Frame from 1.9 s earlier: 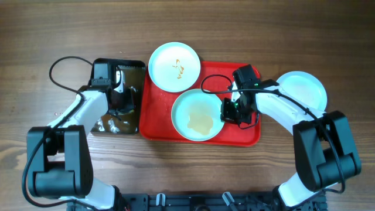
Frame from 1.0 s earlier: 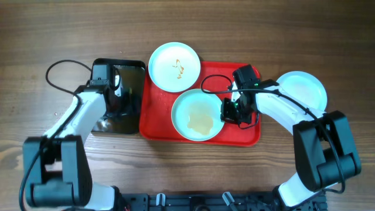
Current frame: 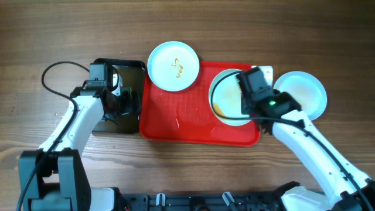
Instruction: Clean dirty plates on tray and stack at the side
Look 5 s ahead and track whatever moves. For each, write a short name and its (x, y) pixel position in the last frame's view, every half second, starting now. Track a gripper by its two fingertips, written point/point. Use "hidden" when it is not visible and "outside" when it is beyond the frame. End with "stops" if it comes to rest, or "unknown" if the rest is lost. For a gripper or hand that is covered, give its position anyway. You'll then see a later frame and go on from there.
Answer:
light blue plate with brown liquid: (233, 97) (232, 78) (248, 70) (282, 82) (298, 94) stops
light blue plate with orange sauce streak: (173, 66) (173, 66) (173, 66) (173, 66) (173, 66) (173, 66) (173, 66) (173, 66) (173, 66) (177, 83) (184, 98)
robot's right gripper: (260, 97)/(261, 97) (249, 75)/(250, 75) (255, 75)/(255, 75) (325, 98)/(325, 98) (318, 101)/(325, 108) (251, 86)/(271, 92) (217, 54)/(246, 49) (195, 66)/(212, 69) (192, 73)/(201, 76) (197, 83)/(198, 83) (212, 108)/(212, 108)

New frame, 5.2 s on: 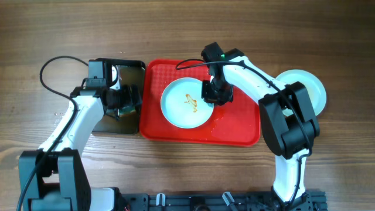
green and yellow sponge: (124, 100) (125, 101) (125, 102) (125, 100) (125, 99) (122, 91) (118, 83) (109, 61) (105, 55) stops
robot's left gripper: (113, 102)/(139, 96) (113, 94)/(138, 88) (121, 98)/(134, 95) (124, 93)/(129, 92) (121, 101)/(132, 98) (125, 95)/(125, 95) (120, 85)/(120, 85) (108, 63)/(108, 63) (105, 58)/(105, 58) stops

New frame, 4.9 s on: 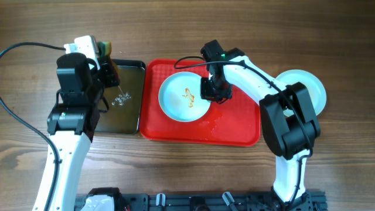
light blue plate with orange sauce streak: (185, 97) (185, 97) (185, 97) (182, 99) (175, 104) (175, 104) (175, 104) (175, 104) (175, 104) (176, 105) (173, 103)
green and yellow sponge: (105, 55) (105, 55) (113, 71) (137, 89) (168, 96) (180, 99) (182, 102) (184, 104) (180, 104) (166, 100) (126, 91)
robot's left gripper: (105, 58)/(105, 58) (105, 59)/(105, 59) (112, 73)/(112, 73) (126, 92)/(126, 92) (170, 96)/(170, 96) (183, 102)/(183, 102) (183, 102)/(183, 102) (184, 107)/(184, 107) (184, 106)/(185, 106) (166, 102)/(166, 102) (127, 93)/(127, 93)
robot's right gripper: (210, 100)/(210, 100) (210, 100)/(210, 100) (210, 100)/(210, 100) (210, 100)/(210, 100) (201, 105)/(201, 105) (200, 105)/(201, 105) (200, 105)/(201, 105) (200, 105)/(201, 105) (200, 105)/(201, 105) (200, 106)/(201, 106) (198, 102)/(199, 102)

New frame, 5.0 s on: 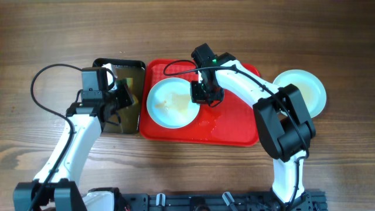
light blue plate with orange sauce streak: (173, 103) (173, 103) (173, 103) (173, 103) (173, 103) (173, 103) (173, 103) (173, 103) (173, 103) (183, 100) (198, 97)
green and yellow sponge: (126, 91) (128, 104) (128, 105) (128, 105) (128, 97) (128, 98) (127, 97) stops
robot's left gripper: (127, 93)/(127, 93) (114, 107)/(139, 103) (112, 97)/(138, 94) (123, 95)/(131, 94) (115, 90)/(135, 87) (117, 91)/(135, 89) (117, 89)/(132, 87) (127, 101)/(132, 101) (110, 105)/(135, 103) (112, 117)/(138, 109) (112, 117)/(138, 109)
robot's right gripper: (198, 102)/(199, 102) (198, 102)/(199, 102) (197, 101)/(199, 101) (198, 102)/(199, 102) (198, 103)/(199, 103) (198, 103)/(199, 103) (198, 103)/(199, 103) (199, 103)/(199, 103) (197, 103)/(201, 103) (199, 104)/(200, 104) (230, 91)/(230, 91)

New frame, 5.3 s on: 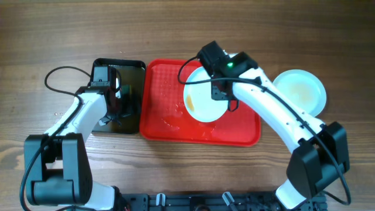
light blue plate with orange sauce streak: (207, 94) (206, 84) (210, 76) (221, 72) (235, 70) (250, 67) (275, 80) (297, 93) stops
robot's left gripper: (112, 117)/(138, 109) (112, 117)/(138, 109) (112, 117)/(138, 109) (112, 117)/(138, 109) (112, 117)/(138, 109) (112, 117)/(138, 109) (112, 117)/(138, 109) (112, 117)/(138, 109) (106, 105)/(134, 97) (98, 114)/(129, 107) (96, 121)/(127, 114)
robot's right gripper: (232, 91)/(232, 91) (229, 84)/(229, 84) (227, 76)/(227, 76) (226, 65)/(226, 65) (216, 62)/(216, 62) (269, 74)/(269, 74) (318, 101)/(318, 101) (308, 106)/(315, 112) (268, 78)/(296, 86) (271, 94)/(302, 99) (274, 102)/(305, 106)

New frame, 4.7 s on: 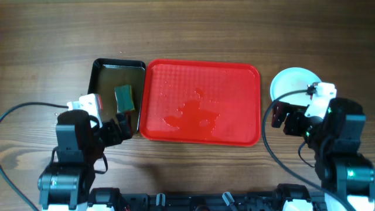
robot's left gripper: (97, 121)/(128, 114) (96, 121)/(127, 114) (96, 121)/(127, 114) (96, 121)/(127, 114) (96, 121)/(128, 115) (96, 121)/(127, 115) (96, 121)/(128, 115) (96, 125)/(127, 119) (98, 116)/(128, 114) (100, 112)/(130, 111) (100, 112)/(130, 111)
robot's right gripper: (275, 102)/(306, 106) (271, 102)/(302, 107) (281, 100)/(315, 105) (285, 102)/(324, 99) (277, 102)/(316, 98) (262, 110)/(295, 104) stops

